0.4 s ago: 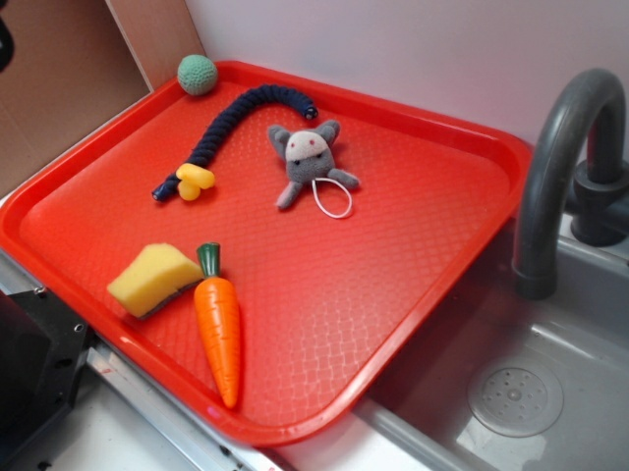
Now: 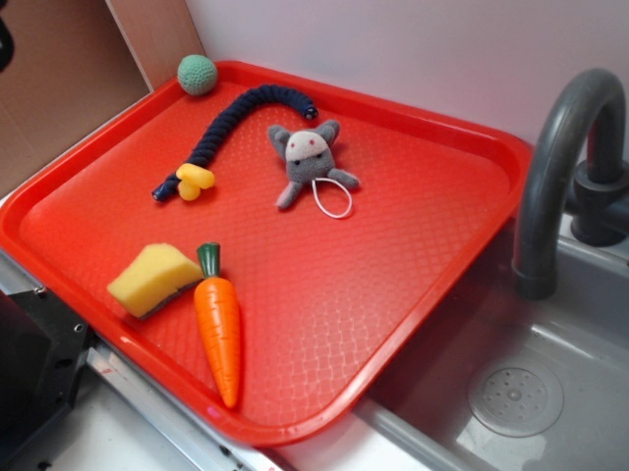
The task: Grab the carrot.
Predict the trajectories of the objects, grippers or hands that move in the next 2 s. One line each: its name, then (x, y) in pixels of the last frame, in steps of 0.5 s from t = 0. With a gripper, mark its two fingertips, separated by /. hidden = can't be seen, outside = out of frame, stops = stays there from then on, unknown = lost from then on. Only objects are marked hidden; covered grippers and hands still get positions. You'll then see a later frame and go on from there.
orange toy carrot: (218, 322) (218, 322) (221, 322) (227, 322) (234, 323)
yellow sponge: (155, 281) (155, 281) (159, 279) (168, 274) (177, 269)
robot's right gripper: outside/(3, 55) (6, 101)/(97, 110) (114, 235)/(203, 226) (194, 312)/(269, 312) (226, 337)/(294, 347)

